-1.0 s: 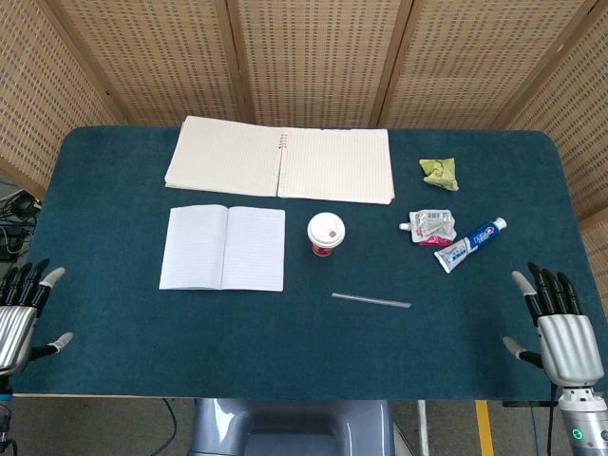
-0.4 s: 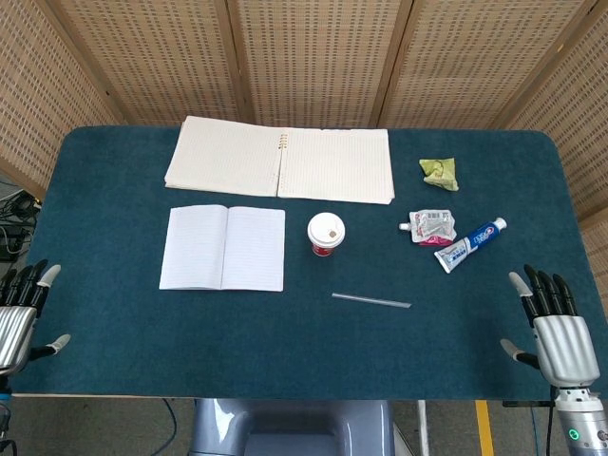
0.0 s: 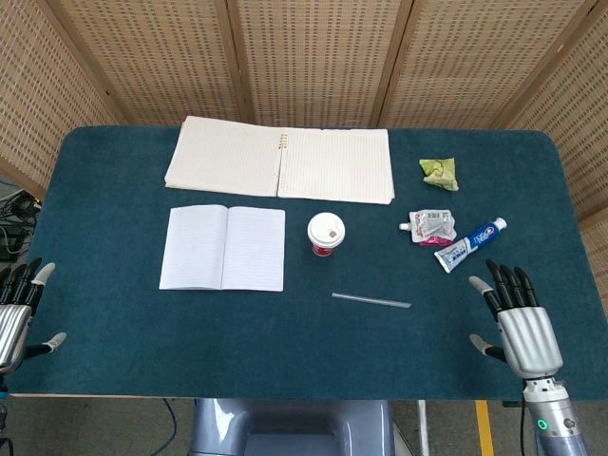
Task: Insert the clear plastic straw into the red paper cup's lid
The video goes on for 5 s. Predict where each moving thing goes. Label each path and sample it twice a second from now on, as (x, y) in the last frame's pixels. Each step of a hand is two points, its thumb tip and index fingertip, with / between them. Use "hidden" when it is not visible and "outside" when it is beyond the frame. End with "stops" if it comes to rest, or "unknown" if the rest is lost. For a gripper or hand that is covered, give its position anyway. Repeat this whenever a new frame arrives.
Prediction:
clear plastic straw: (371, 300) (371, 300) (371, 300) (371, 300) (371, 300) (371, 301) (371, 304) (365, 280) (353, 226) (332, 214) (328, 199)
left robot hand: (66, 334)/(54, 264) (67, 334)/(57, 265) (66, 334)/(56, 264) (67, 334)/(58, 265) (69, 334)/(60, 264) (69, 334)/(61, 264) (69, 334)/(61, 265) (67, 334)/(58, 265) (76, 333)/(69, 264) stops
right robot hand: (471, 336)/(470, 278) (387, 315)/(388, 288) (360, 303)/(362, 288) (354, 305)/(355, 291) (357, 303)/(359, 293) (357, 304)/(359, 296) (357, 305)/(360, 299) (351, 279)/(355, 275) (350, 224)/(354, 219) (333, 204)/(337, 201) (330, 191)/(335, 189)

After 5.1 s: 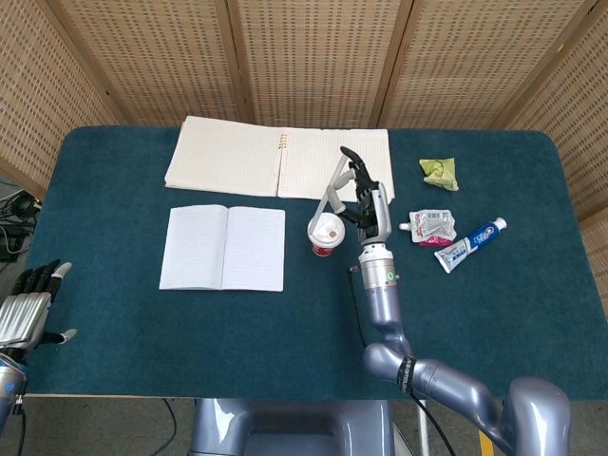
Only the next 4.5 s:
clear plastic straw: (328, 196) (343, 191) (346, 195) (348, 200) (349, 203) (347, 203) (345, 207) (343, 215) (332, 233) (332, 235)
left robot hand: (76, 331)/(70, 264) (81, 330)/(76, 263) (82, 330)/(79, 264) (84, 332)/(81, 265) stops
right robot hand: (330, 188)/(334, 186) (345, 186)/(349, 184) (348, 190)/(352, 188) (351, 194)/(356, 193) (351, 197)/(356, 196) (349, 199)/(353, 198) (348, 203)/(352, 202) (345, 206)/(350, 203) (342, 213)/(353, 193) (371, 230)/(389, 180)

